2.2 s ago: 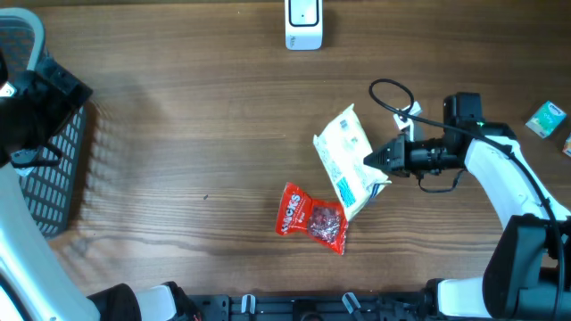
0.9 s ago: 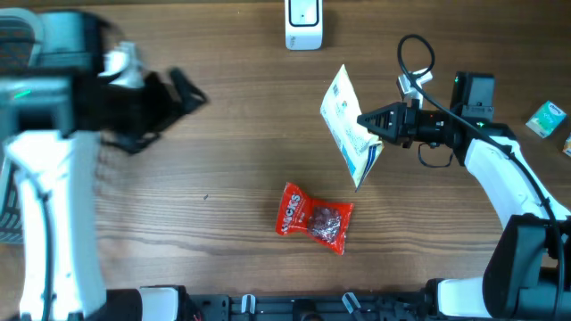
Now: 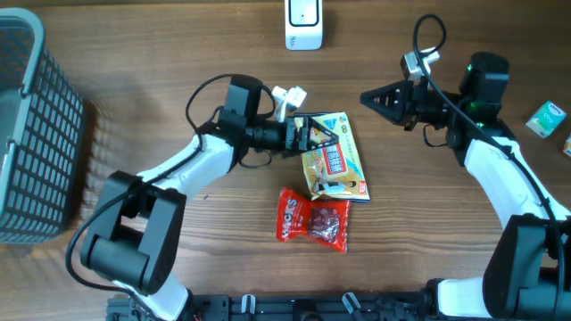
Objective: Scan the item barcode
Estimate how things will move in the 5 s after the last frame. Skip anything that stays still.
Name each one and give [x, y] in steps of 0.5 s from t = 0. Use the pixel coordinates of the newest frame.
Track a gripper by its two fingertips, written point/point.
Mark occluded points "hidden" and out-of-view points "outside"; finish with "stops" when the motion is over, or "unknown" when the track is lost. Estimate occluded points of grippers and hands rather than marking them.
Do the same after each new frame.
white and yellow printed pouch: [333, 157] [332, 156] [331, 156] [340, 155] [328, 151] [325, 150] [330, 150] [329, 154] [326, 156] [306, 153] [286, 149]
robot's left gripper: [321, 145]/[338, 140] [273, 144]/[291, 125] [282, 158]/[310, 142] [314, 158]/[334, 149] [303, 138]/[303, 138] [276, 136]/[313, 121] [306, 144]/[337, 129] [312, 145]/[344, 131] [325, 146]/[325, 146] [313, 126]/[313, 126] [276, 132]/[276, 132]
robot's right gripper: [361, 97]/[361, 97] [361, 95]/[364, 106] [384, 135]/[401, 144] [378, 140]/[398, 150] [378, 146]/[398, 155] [370, 139]/[395, 150] [372, 140]/[384, 144] [349, 156]/[349, 156] [343, 159]/[343, 159] [369, 161]/[369, 162] [356, 146]/[356, 147]

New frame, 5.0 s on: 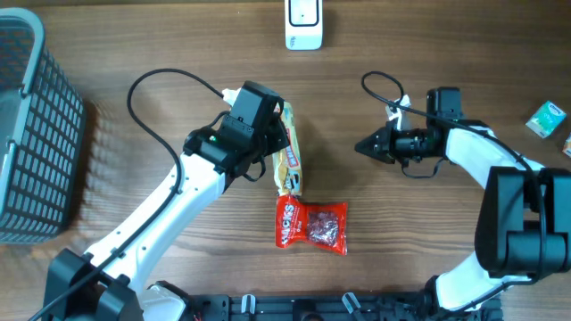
white and yellow printed pouch: [286, 149] [273, 167] [270, 164] [267, 161] [272, 148] [274, 129] [309, 132] [378, 120] [302, 126] [313, 149] [354, 138]
robot's left gripper: [276, 132]/[276, 132] [266, 122]/[266, 122] [168, 146]/[200, 112] [148, 160]/[177, 123] stops
robot's right gripper: [356, 146]/[356, 147] [337, 132]/[354, 130] [260, 176]/[286, 152] [242, 212]/[261, 180] [258, 178]/[265, 168] [270, 150]/[270, 150] [312, 136]/[312, 136] [370, 131]/[370, 131] [305, 124]/[306, 124] [307, 137]/[308, 137] [387, 146]/[405, 157]

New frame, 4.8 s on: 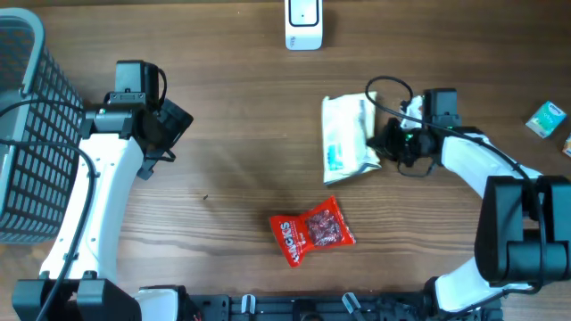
white and yellow printed pouch: [349, 137] [362, 140] [344, 142] [325, 143] [312, 153] [324, 153] [333, 153] [323, 156] [315, 163] [314, 164] [309, 156]
robot's left gripper: [149, 162]/[178, 125] [149, 162]/[178, 125] [150, 162]/[179, 125] [254, 152]/[281, 132] [289, 160]/[312, 147] [297, 162]/[318, 151] [306, 161]/[306, 161] [294, 159]/[294, 159] [303, 161]/[303, 161] [293, 149]/[293, 149] [276, 156]/[298, 135]
robot's right gripper: [373, 144]/[373, 144] [371, 115]/[403, 127] [354, 142]/[385, 155] [329, 145]/[352, 155] [316, 156]/[337, 170] [338, 150]/[364, 162] [338, 152]/[364, 163] [323, 148]/[346, 160] [312, 167]/[321, 172] [327, 173]/[329, 174] [316, 168]/[317, 169]

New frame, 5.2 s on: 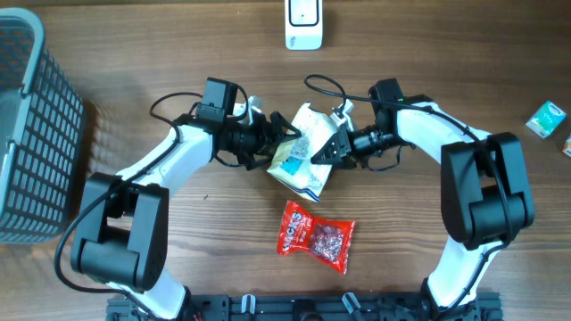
white and yellow printed pouch: [304, 152] [301, 152] [280, 129] [251, 103] [245, 86] [249, 85] [268, 73] [304, 36] [329, 8] [319, 13] [352, 16]
robot's left gripper: [277, 156]/[300, 136] [297, 150]/[297, 150] [274, 125]/[274, 125] [243, 99]/[243, 99] [240, 85]/[240, 84] [240, 85]/[240, 84] [235, 100]/[232, 64] [217, 133]/[225, 97] [203, 138]/[214, 103] stops
robot's right gripper: [313, 162]/[314, 163] [305, 163]/[311, 167] [307, 156]/[334, 167] [288, 93]/[298, 108] [245, 90]/[256, 115] [252, 92]/[254, 98] [279, 80]/[279, 81] [355, 76]/[357, 76] [355, 5]/[357, 4] [324, 23]/[324, 22] [339, 19]/[339, 18]

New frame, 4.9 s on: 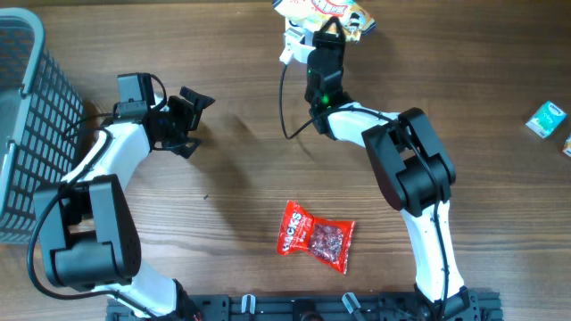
white and yellow printed pouch: [324, 13] [466, 27] hidden hidden hidden hidden [569, 120] stops
red Hacks candy bag: [316, 236] [316, 236] [316, 236] [316, 236] [316, 236] [316, 236] [316, 236] [314, 241] [306, 225] [327, 178] [344, 156]
robot's right gripper: [335, 20]/[335, 18] [476, 32]/[478, 31] [568, 105]/outside [558, 105]/outside [487, 91]/[532, 104] [320, 161]/[344, 162] [274, 224]/[300, 195] [284, 235]/[300, 208] [288, 214]/[288, 214] [353, 134]/[364, 137] [341, 135]/[341, 135]

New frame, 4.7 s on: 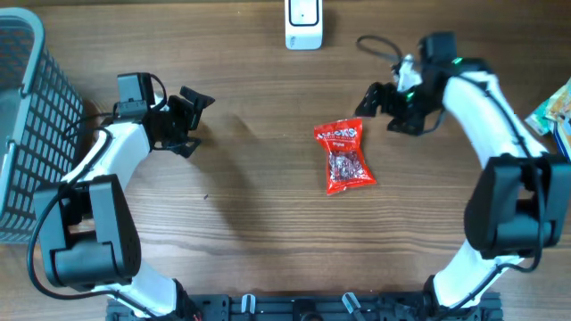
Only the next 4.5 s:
red Hacks candy bag: [344, 156] [348, 157] [366, 163] [365, 163] [365, 164] [366, 167] [368, 171] [372, 175] stops
robot's right gripper: [358, 112]/[388, 125] [328, 154]/[329, 154] [351, 147]/[351, 147] [367, 153]/[368, 153] [357, 153]/[357, 153] [360, 177]/[360, 177] [369, 147]/[373, 147] [363, 139]/[385, 140] [341, 178]/[384, 180] [352, 172]/[388, 177]

